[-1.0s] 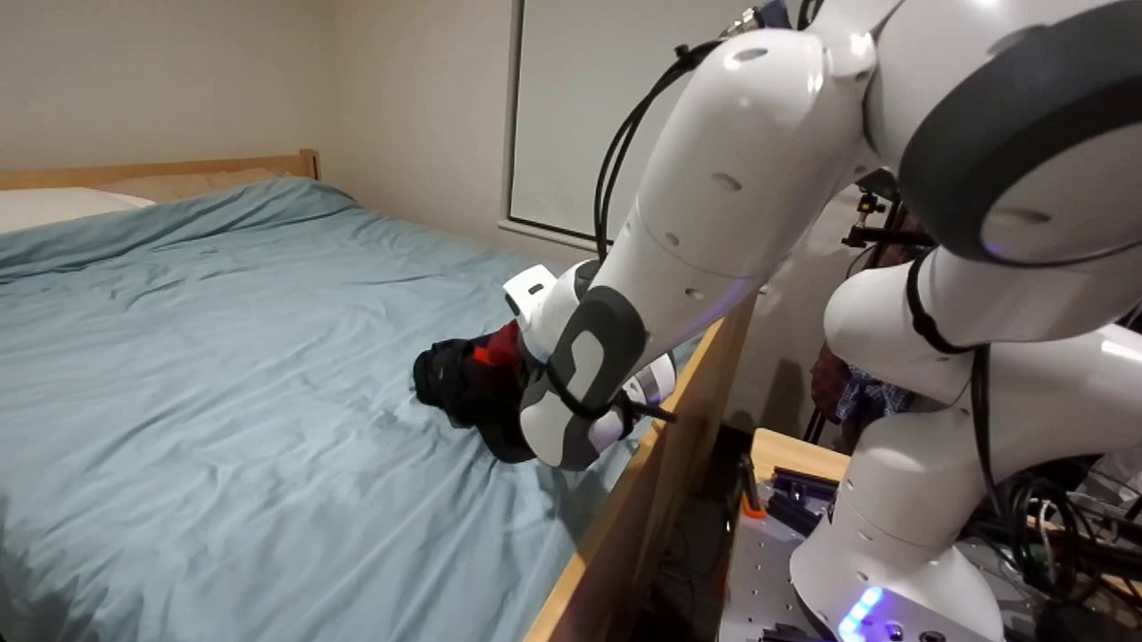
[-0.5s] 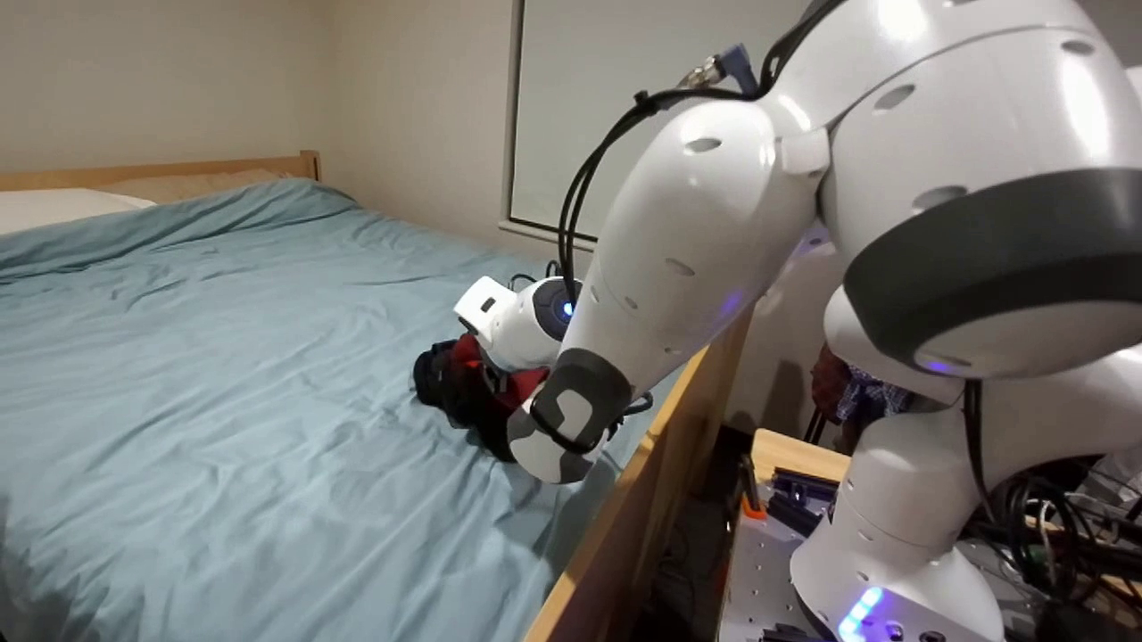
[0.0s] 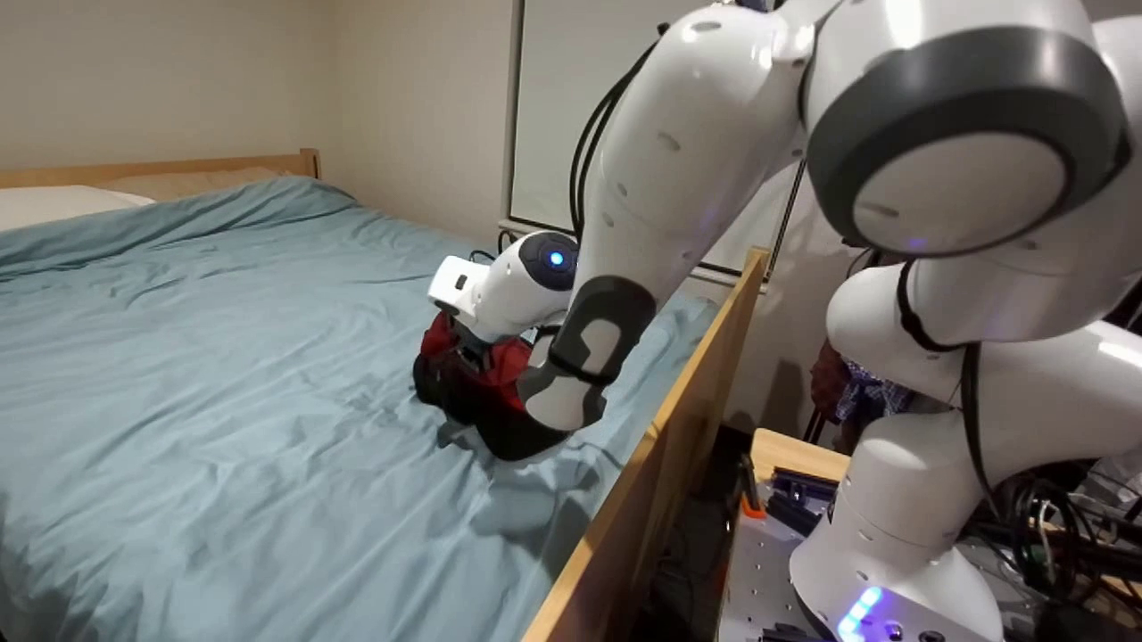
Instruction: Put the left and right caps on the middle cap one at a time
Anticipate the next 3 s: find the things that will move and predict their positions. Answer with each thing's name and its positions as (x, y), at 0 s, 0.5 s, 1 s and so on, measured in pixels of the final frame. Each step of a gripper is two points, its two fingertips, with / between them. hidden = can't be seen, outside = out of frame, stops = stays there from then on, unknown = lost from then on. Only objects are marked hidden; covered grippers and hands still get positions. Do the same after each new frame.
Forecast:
red cap: (485, 362) (511, 359) stops
gripper: (452, 347)/(453, 349) (490, 339)/(491, 341) (491, 377)/(502, 388) (507, 371)/(525, 404) (515, 284)/(521, 323) (496, 233)/(500, 267) (505, 206)/(508, 234)

